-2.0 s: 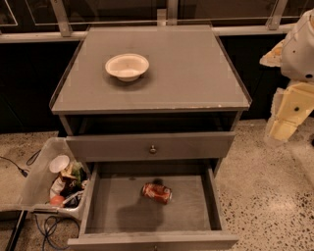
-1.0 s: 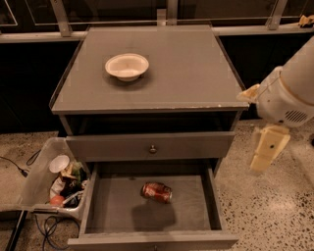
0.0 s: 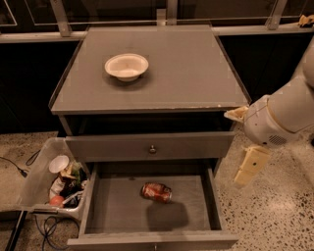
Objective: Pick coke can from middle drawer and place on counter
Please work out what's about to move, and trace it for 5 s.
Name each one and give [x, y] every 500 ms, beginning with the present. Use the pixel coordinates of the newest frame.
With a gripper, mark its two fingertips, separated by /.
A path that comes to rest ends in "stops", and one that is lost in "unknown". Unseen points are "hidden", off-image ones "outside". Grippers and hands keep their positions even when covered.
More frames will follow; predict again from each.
robot gripper with yellow fingers: [224, 115]/[236, 186] [210, 130]/[217, 195] [207, 142]/[209, 203] [204, 152]/[202, 210] [198, 155]/[197, 212] [193, 156]/[191, 211] [184, 157]/[179, 208] [176, 163]/[170, 213] [169, 169]/[164, 218] [166, 169]/[161, 217] [165, 168]/[157, 214]

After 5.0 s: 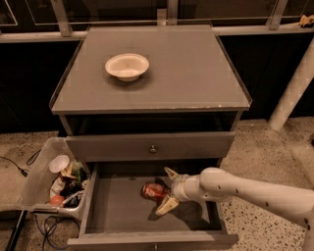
red coke can: [157, 193] [157, 193] [157, 193] [157, 192] [157, 192] [160, 190] [169, 186] [176, 182] [181, 169] [187, 151] [189, 145]
robot gripper with yellow fingers: [165, 168]/[157, 214] [163, 169]/[154, 214] [163, 171]/[153, 214] [163, 174]/[153, 212] [161, 179]/[153, 206] [162, 181]/[156, 200] [171, 177]/[165, 196] [176, 173]/[172, 194] [182, 158]/[178, 181] [187, 138]/[184, 163] [189, 132]/[186, 157]

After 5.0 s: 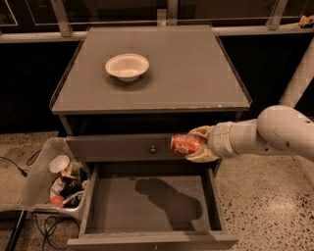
red coke can: [189, 145] [199, 134] [217, 114] [215, 112] [210, 103] [203, 90] [196, 78] [185, 75] [173, 71] [166, 69] [166, 69]
robot gripper with yellow fingers: [189, 132]/[186, 157] [198, 122]/[195, 148] [217, 101]/[212, 129] [216, 98]/[210, 127] [211, 89]/[205, 117] [204, 77]/[198, 104] [198, 66]/[192, 90] [188, 64]/[181, 86] [177, 62]/[170, 82] [170, 61]/[162, 80] [170, 61]/[162, 80]

